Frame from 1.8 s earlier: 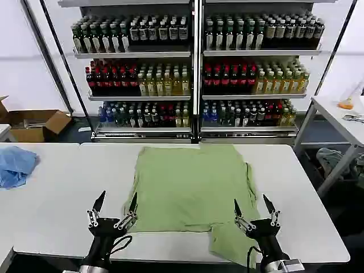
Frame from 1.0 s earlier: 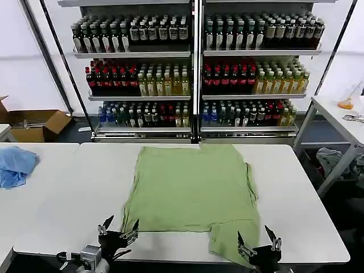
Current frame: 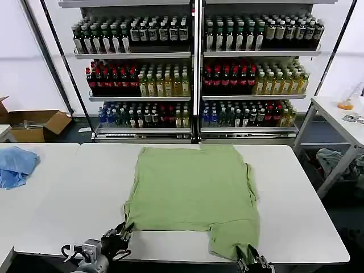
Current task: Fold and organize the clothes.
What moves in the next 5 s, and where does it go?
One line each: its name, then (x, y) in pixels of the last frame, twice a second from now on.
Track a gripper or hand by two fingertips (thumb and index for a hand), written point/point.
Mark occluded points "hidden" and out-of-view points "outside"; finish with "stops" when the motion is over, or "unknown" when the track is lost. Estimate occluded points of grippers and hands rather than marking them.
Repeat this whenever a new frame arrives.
green polo shirt: (196, 193) (196, 193) (196, 190) (195, 186) (194, 179) stops
human hand: outside outside (361, 140)/(356, 136) (357, 139)/(350, 131) (361, 140)/(359, 136) outside outside outside outside outside outside
robot's left gripper: (131, 226)/(131, 226) (135, 225)/(135, 225) (134, 212)/(135, 212) (132, 203)/(133, 203) (133, 195)/(133, 196) (134, 190)/(135, 190) (128, 188)/(145, 189) (124, 189)/(142, 190) (133, 192)/(133, 192) (135, 196)/(136, 196) (136, 196)/(136, 197)
robot's right gripper: (243, 251)/(243, 251) (242, 245)/(242, 245) (252, 225)/(252, 225) (251, 203)/(251, 203) (245, 184)/(245, 184) (240, 171)/(240, 171) (228, 172)/(245, 165) (236, 183)/(256, 178) (245, 196)/(255, 195) (246, 198)/(246, 198) (248, 200)/(248, 200)

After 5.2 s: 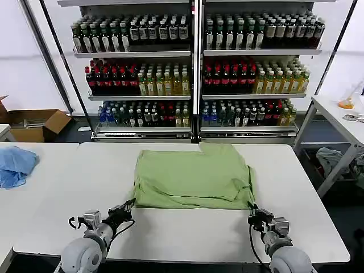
green polo shirt: (196, 179) (199, 189) (201, 199) (201, 209) stops
robot's left gripper: (136, 198)/(137, 198) (136, 208)/(136, 208) (123, 224)/(142, 225) (118, 220)/(138, 222) (117, 194)/(136, 194) (124, 173)/(142, 174) (133, 166)/(149, 167) (145, 168)/(146, 168) (148, 170)/(149, 170) (151, 173)/(151, 173) (146, 168)/(147, 168)
robot's right gripper: (249, 201)/(249, 201) (255, 213)/(255, 213) (254, 234)/(276, 232) (258, 218)/(281, 214) (248, 185)/(268, 183) (237, 166)/(255, 165) (226, 156)/(243, 155) (226, 156)/(234, 156) (230, 160)/(230, 160) (230, 160)/(230, 160) (233, 152)/(233, 152)

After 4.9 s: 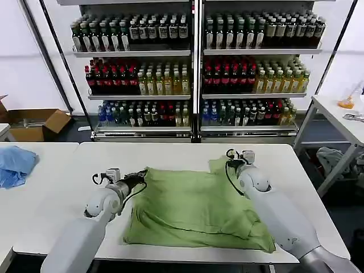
green polo shirt: (201, 208) (199, 206) (201, 212) (202, 216) (201, 218) (200, 221) (197, 220) (195, 220) (192, 219) (170, 214) (163, 211)
robot's left gripper: (148, 169)/(148, 169) (141, 167)/(142, 167) (142, 177)/(142, 177) (142, 191)/(153, 194) (136, 193)/(153, 197) (130, 199)/(150, 201) (139, 208)/(143, 208) (142, 213)/(142, 213) (129, 207)/(129, 207) (91, 188)/(92, 188) (127, 174)/(127, 174)
robot's right gripper: (232, 153)/(232, 153) (240, 153)/(240, 153) (251, 167)/(251, 167) (249, 191)/(266, 190) (245, 198)/(265, 197) (246, 203)/(266, 201) (246, 205)/(267, 204) (248, 205)/(268, 203) (249, 202)/(270, 201) stops

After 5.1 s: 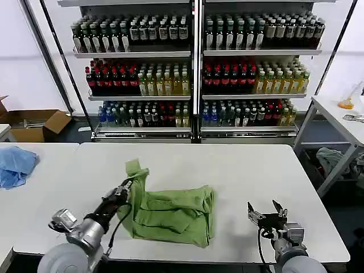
green polo shirt: (166, 212) (177, 213) (177, 216) (177, 216) (177, 216) (177, 216) (179, 216) (168, 211) (149, 202) (94, 180) (135, 192)
robot's left gripper: (135, 175)/(136, 175) (168, 186)/(177, 182) (188, 193)/(204, 191) (159, 189)/(176, 188) (137, 202)/(155, 200) (145, 206)/(161, 204) (154, 205)/(156, 204) (153, 202)/(154, 201) (121, 180)/(121, 180) (94, 156)/(94, 156) (158, 177)/(159, 176)

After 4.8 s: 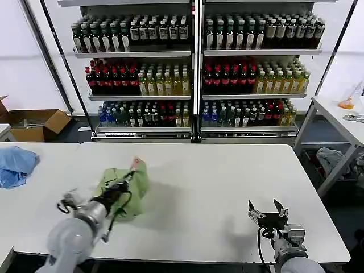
green polo shirt: (122, 191) (154, 194) (162, 194) (166, 195) (166, 195) (165, 194) (170, 191) (191, 186) (202, 182) stops
robot's left gripper: (134, 171)/(135, 170) (179, 180)/(194, 176) (191, 174)/(206, 171) (147, 175)/(163, 171) (123, 182)/(140, 176) (119, 185)/(136, 179) (118, 187)/(135, 181) (121, 186)/(138, 181) (126, 185)/(143, 180) (125, 182)/(144, 180) (122, 183)/(142, 182)
robot's right gripper: (249, 198)/(270, 197) (252, 196)/(273, 196) (245, 192)/(266, 192) (216, 187)/(234, 189) (188, 185)/(204, 188) (190, 188)/(190, 188) (195, 184)/(195, 184) (218, 176)/(218, 176) (231, 164)/(248, 161) (246, 167)/(266, 164) (252, 184)/(274, 182)

